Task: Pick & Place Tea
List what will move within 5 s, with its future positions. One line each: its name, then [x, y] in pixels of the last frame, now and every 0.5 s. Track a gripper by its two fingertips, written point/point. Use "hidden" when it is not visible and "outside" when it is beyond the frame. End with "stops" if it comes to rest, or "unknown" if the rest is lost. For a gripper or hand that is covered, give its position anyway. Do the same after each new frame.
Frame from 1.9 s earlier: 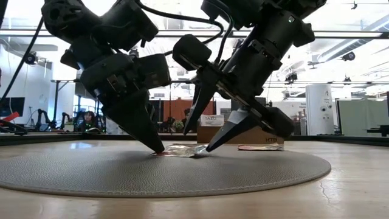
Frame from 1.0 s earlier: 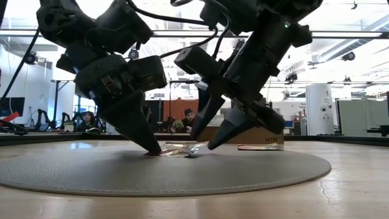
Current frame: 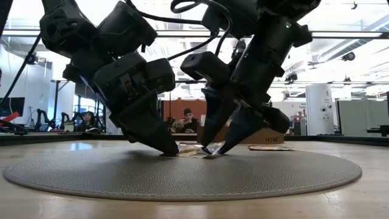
yellow and red tea packet: [192, 150] [203, 135] [214, 120] [224, 105] [229, 92] [234, 78] [238, 65] [236, 63] [235, 60] [233, 56] [228, 38]
yellow and red tea packet: [271, 148] [275, 148] [278, 148] [282, 148] stops
round grey leather mat: [182, 175] [187, 175] [192, 175] [196, 176] stops
robot's left gripper: [170, 159]/[170, 155] [177, 154]/[177, 150] [192, 106]/[192, 100] [193, 79]/[194, 73] [193, 65]/[194, 57] [187, 43]/[189, 35] [200, 50]/[202, 45] [216, 60]/[221, 55] [220, 70]/[222, 68] [223, 67]/[223, 67] [220, 47]/[220, 46]
robot's right gripper: [208, 148]/[222, 154] [212, 148]/[213, 148] [226, 114]/[226, 114] [229, 88]/[229, 88] [245, 77]/[245, 77] [239, 64]/[239, 64] [240, 52]/[240, 52] [238, 48]/[238, 48] [234, 46]/[234, 46] [225, 36]/[225, 36] [238, 14]/[235, 18]

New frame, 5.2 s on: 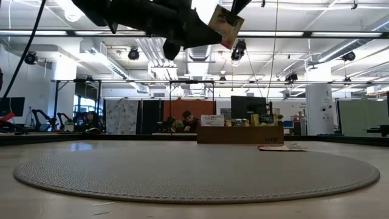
yellow and red tea packet: [225, 27] [226, 25] [231, 53] [236, 80] [240, 105] [238, 118] [240, 123] [238, 127] hidden hidden hidden
robot's left gripper: [219, 39]/[219, 39] [220, 37]/[220, 37] [218, 41]/[219, 40] [197, 82]/[198, 81] [187, 89]/[188, 88] [186, 90]/[187, 89] [186, 90]/[187, 89] [185, 92]/[186, 90] [185, 92]/[186, 90] [185, 88]/[187, 87] [190, 76]/[190, 74]
robot's right gripper: [236, 12]/[232, 17] [233, 19]/[230, 22] [231, 29]/[231, 29] [247, 66]/[247, 66] [244, 98]/[244, 98] [242, 110]/[242, 110] [245, 117]/[245, 117] [241, 119]/[241, 119] [236, 103]/[236, 103] [245, 74]/[246, 74] [294, 84]/[297, 86]

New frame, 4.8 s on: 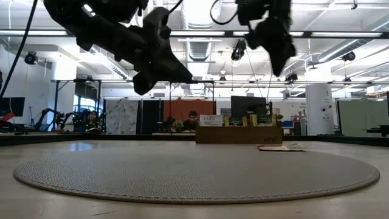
robot's left gripper: [190, 78]/[191, 76] [194, 69]/[194, 67] [195, 67]/[195, 65] [195, 67]/[196, 65] [195, 68]/[196, 65] [199, 62]/[199, 60] [199, 62]/[199, 60] [199, 62]/[199, 60] [199, 62]/[199, 60] [198, 62]/[199, 60] [211, 60]/[213, 57]
robot's right gripper: [274, 74]/[275, 76] [301, 90]/[307, 95] [308, 98]/[314, 102] [316, 107]/[322, 111] [339, 124]/[345, 127] [344, 127]/[349, 129] [345, 127]/[349, 129] [347, 126]/[351, 129] [347, 126]/[352, 129] [352, 125]/[357, 127] [362, 127]/[374, 135]

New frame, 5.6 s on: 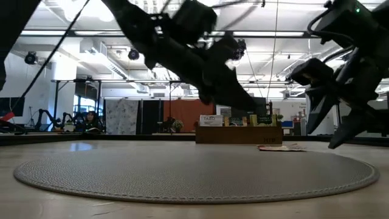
yellow and red tea packet: [282, 148] [282, 148] [285, 147] [284, 148] [284, 148] [285, 148] [289, 146] [283, 141] [269, 130] [254, 116] [241, 107]
round grey leather mat: [196, 176] [197, 176] [201, 175] [201, 175] [201, 175] [203, 175] [210, 175] [207, 174] [202, 174] stops
robot's left gripper: [253, 105]/[255, 103] [268, 140]/[270, 139] [270, 145]/[273, 145] [275, 138]/[278, 137] [274, 113]/[277, 112] [268, 145]/[270, 145] [272, 147]/[275, 147] [271, 144]/[274, 143] [256, 131]/[259, 129] [206, 70]/[209, 66] [180, 69]/[182, 64]
robot's right gripper: [310, 134]/[330, 147] [303, 136]/[322, 151] [299, 138]/[316, 151] [291, 137]/[305, 148] [292, 136]/[306, 148] [292, 144]/[306, 155] [286, 141]/[299, 153] [297, 147]/[299, 149] [277, 116]/[277, 116] [261, 79]/[261, 79] [244, 101]/[244, 101]

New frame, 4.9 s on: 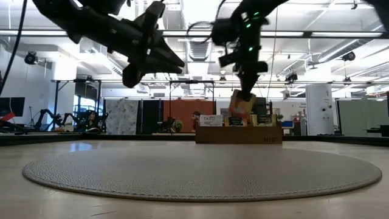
yellow and red tea packet: [242, 105] [237, 113] [238, 116] [238, 119] [238, 122] [237, 125] [235, 127] stops
robot's left gripper: [181, 69]/[184, 64] [179, 67]/[181, 62] [179, 67]/[181, 62] [179, 67]/[181, 62] [179, 67]/[181, 62] [179, 67]/[181, 62] [179, 67]/[181, 62] [179, 67]/[181, 62] [178, 65]/[180, 60] [179, 53]/[181, 48] [154, 62]/[156, 58]
robot's right gripper: [245, 97]/[245, 97] [236, 106]/[236, 106] [243, 112]/[243, 112] [244, 110]/[244, 110] [241, 115]/[241, 115] [238, 121]/[238, 121] [236, 121]/[236, 121] [234, 122]/[233, 121] [234, 112]/[232, 110] [217, 68]/[218, 67] [225, 58]/[227, 58]

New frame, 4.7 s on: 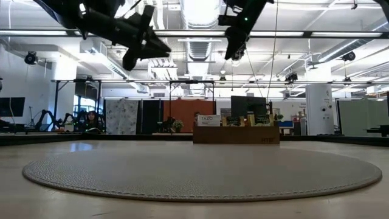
robot's left gripper: [169, 54]/[171, 50] [142, 60]/[144, 56] [118, 37]/[117, 32] [103, 48]/[100, 42] [103, 51]/[101, 45] stops
robot's right gripper: [224, 60]/[226, 59] [222, 56]/[226, 57] [224, 55]/[227, 57] [235, 45]/[238, 48] [254, 38]/[256, 42] [252, 22]/[253, 26] [255, 3]/[255, 8] outside outside [297, 11]/[294, 14] [302, 31]/[299, 34]

